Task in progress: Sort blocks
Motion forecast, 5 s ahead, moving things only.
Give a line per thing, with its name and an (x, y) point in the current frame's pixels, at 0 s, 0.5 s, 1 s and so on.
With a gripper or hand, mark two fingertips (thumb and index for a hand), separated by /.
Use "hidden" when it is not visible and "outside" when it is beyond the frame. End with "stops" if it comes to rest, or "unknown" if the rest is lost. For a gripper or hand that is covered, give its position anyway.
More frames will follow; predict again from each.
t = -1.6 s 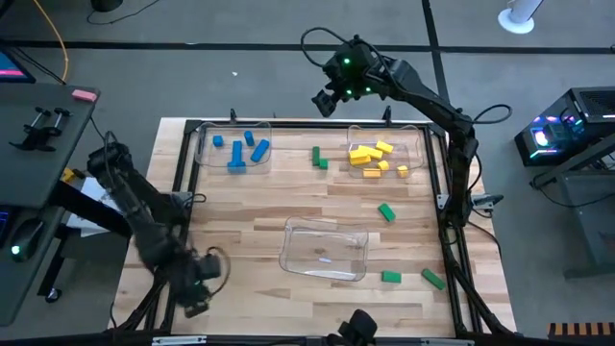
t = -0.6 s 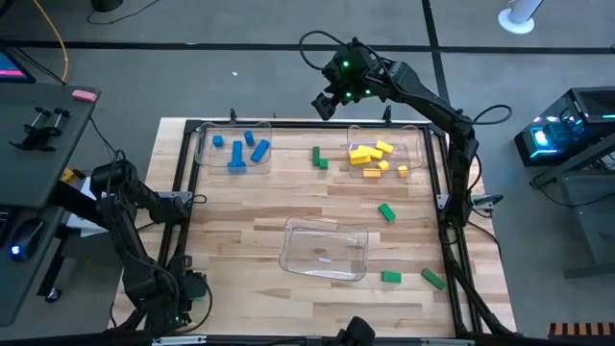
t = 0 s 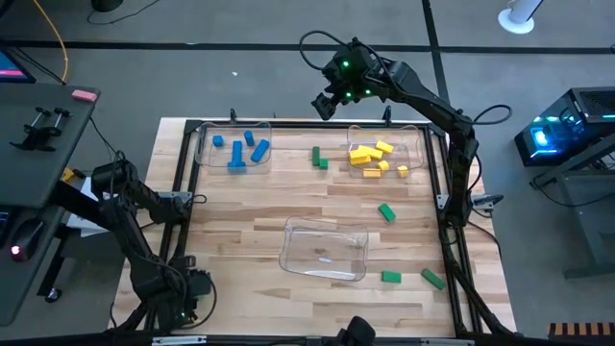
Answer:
green cylinder block: hidden hidden hidden (313, 242) (315, 264) (311, 268) stops
green rectangular block: (386, 211) (386, 211) (386, 211) (386, 211) (386, 211) (386, 211) (386, 211) (386, 211) (386, 211) (383, 210) (364, 207)
robot's left gripper: (197, 288)/(197, 301) (199, 290)/(199, 297) (260, 225)/(262, 232) (318, 232)/(317, 240) (313, 221)/(310, 232) (289, 175)/(288, 186) (283, 171)/(284, 178) (283, 170)/(284, 177) (283, 170)/(284, 177) (283, 165)/(283, 171) (282, 161)/(282, 167)
robot's right gripper: (313, 104)/(325, 92) (316, 100)/(328, 87) (365, 85)/(376, 72) (392, 118)/(408, 107) (379, 155)/(395, 142) (395, 191)/(410, 179) (399, 194)/(415, 190) (382, 197)/(398, 192) (379, 215)/(394, 207) (395, 211)/(400, 206) (356, 215)/(359, 210)

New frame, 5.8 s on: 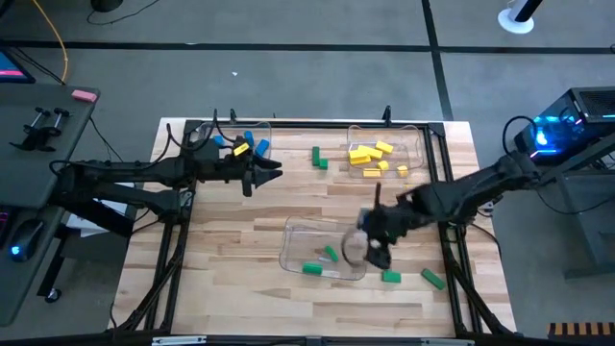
green cylinder block: (311, 268) (311, 268) (311, 268) (311, 268) (311, 268) (297, 264) stops
green rectangular block: (332, 253) (332, 253) (332, 253) (332, 253) (332, 253) (316, 250) (313, 251) (307, 254) stops
green rectangular block: (391, 277) (391, 277) (391, 277) hidden hidden hidden hidden (322, 230) stops
clear plastic tray: (324, 249) (324, 249) (324, 249) (324, 249) (324, 249) (297, 244) stops
robot's left gripper: (282, 165)/(283, 171) (282, 167)/(283, 173) (282, 167)/(283, 173) (281, 167)/(283, 173) (281, 167)/(283, 174) (281, 167)/(283, 174) (281, 167)/(283, 174) (277, 200)/(275, 205) stops
robot's right gripper: (363, 257)/(366, 240) (390, 286)/(392, 268) (387, 285)/(385, 267) (383, 287)/(382, 270) (387, 270)/(386, 261) (344, 250)/(345, 240) (320, 248)/(319, 235) (323, 235)/(322, 228) (372, 230)/(372, 229) (420, 274)/(423, 268) (427, 289)/(437, 276)

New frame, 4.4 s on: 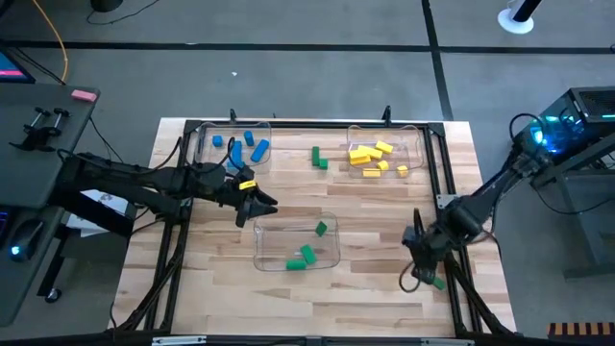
long green block: (433, 279) (433, 279) (430, 280) (402, 271) (344, 244) (309, 240) (308, 237) stops
small green cube: (324, 164) (324, 164) (324, 164) (324, 164) (324, 164) (324, 164) hidden hidden hidden hidden (313, 208)
robot's left gripper: (278, 203)/(278, 209) (278, 202)/(278, 208) (278, 202)/(278, 208) (278, 200)/(278, 206) (279, 197)/(279, 203) stops
robot's right gripper: (417, 268)/(418, 264) (429, 288)/(438, 275) (428, 289)/(437, 276) (405, 276)/(408, 271) (335, 236)/(335, 230) (320, 240)/(321, 221) (311, 157)/(318, 144) (321, 171)/(324, 157) (323, 172)/(326, 158) (324, 169)/(325, 162) (315, 176)/(316, 169)

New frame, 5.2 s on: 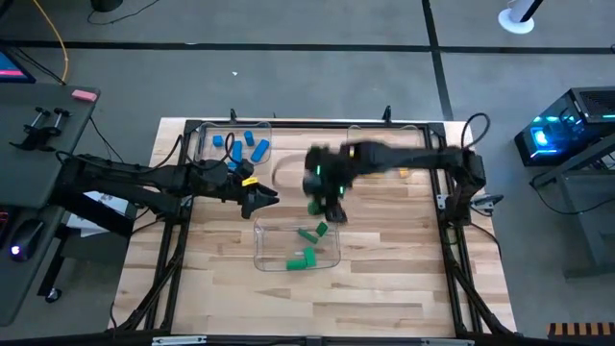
small green cube: (313, 208) (319, 224) (324, 241) (327, 248) stops
long green block: hidden hidden (315, 158) (315, 158) (315, 158) hidden hidden (309, 215) (312, 243) stops
robot's left gripper: (277, 194)/(279, 200) (277, 194)/(279, 200) (277, 194)/(279, 200) (278, 193)/(279, 198) (277, 194)/(279, 199) (276, 195)/(278, 201) (276, 195)/(278, 200) (276, 195)/(278, 200) (278, 197)/(279, 202) (257, 181)/(257, 184) (239, 182)/(239, 182)
robot's right gripper: (315, 210)/(313, 202) (321, 245)/(316, 228) (308, 164)/(321, 153) (308, 160)/(322, 157) (309, 161)/(323, 160) (320, 165)/(325, 164) (322, 147)/(327, 143) (324, 234)/(323, 227) (320, 246)/(317, 233) (347, 198)/(347, 197) (388, 175)/(388, 175)

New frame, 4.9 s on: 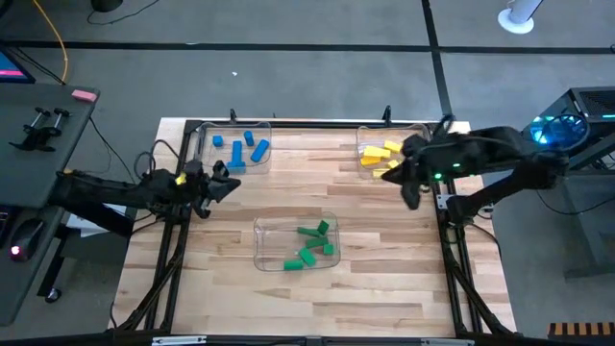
robot's left gripper: (242, 183)/(242, 183) (242, 183)/(242, 183) (242, 184)/(242, 184) (242, 184)/(242, 184) (242, 185)/(242, 185) (242, 197)/(242, 197) stops
robot's right gripper: (380, 178)/(380, 178) (388, 199)/(388, 199) (378, 194)/(378, 194) (381, 200)/(381, 200) (377, 210)/(377, 209) (381, 210)/(381, 210) (389, 203)/(389, 203) stops

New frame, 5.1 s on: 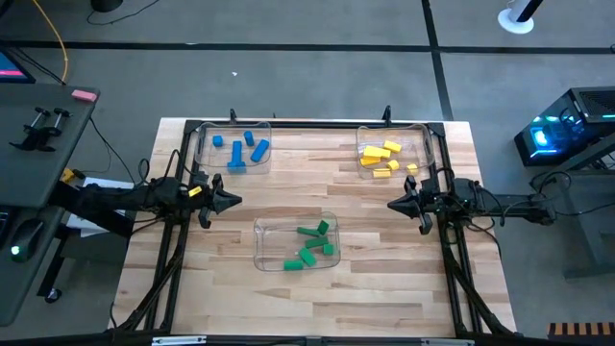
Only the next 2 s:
human hand: outside outside outside (0, 268)/(11, 263) (0, 240)/(24, 222)

